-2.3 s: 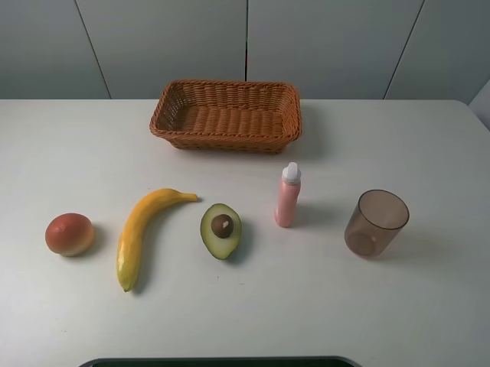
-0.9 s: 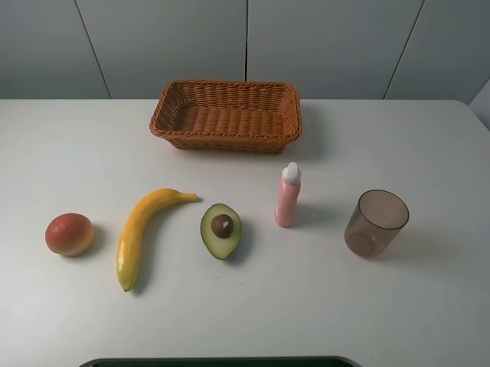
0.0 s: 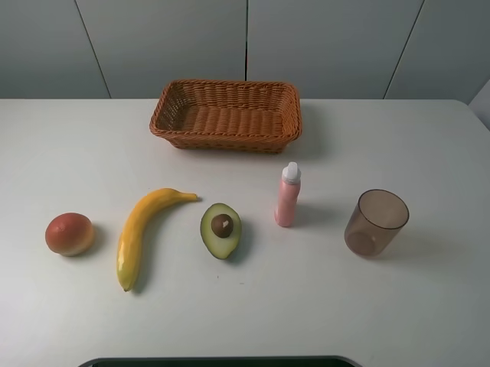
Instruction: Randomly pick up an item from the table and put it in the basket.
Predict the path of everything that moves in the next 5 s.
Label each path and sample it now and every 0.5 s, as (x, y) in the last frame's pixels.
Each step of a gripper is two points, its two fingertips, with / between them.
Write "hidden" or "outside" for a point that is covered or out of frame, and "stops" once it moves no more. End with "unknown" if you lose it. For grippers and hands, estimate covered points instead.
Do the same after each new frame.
halved avocado with pit: (221, 231) (221, 231) (221, 231) (221, 231) (221, 231) (221, 231) (221, 231) (221, 229) (220, 231) (218, 229) (210, 209)
black robot gripper: outside (482, 130)/(482, 152) (370, 127)/(374, 146) (297, 162)/(326, 168) (225, 197)/(278, 190) (188, 227)/(253, 212) (187, 236)/(249, 223) (186, 243)/(247, 230) (187, 249)/(248, 235) (188, 246)/(246, 233) (185, 225)/(236, 213)

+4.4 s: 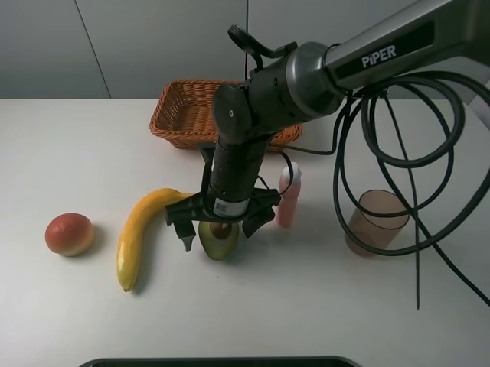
halved avocado with pit: (219, 233) (212, 213) (205, 193) (214, 159) (229, 120) (242, 107) (243, 113) (242, 118) stops
black robot gripper: (188, 251)/(248, 237) (186, 229)/(238, 217) (183, 207)/(228, 197) (195, 170)/(235, 160) (212, 128)/(247, 119) (226, 115)/(257, 107) (227, 121)/(259, 111) (224, 109)/(270, 94) outside outside outside

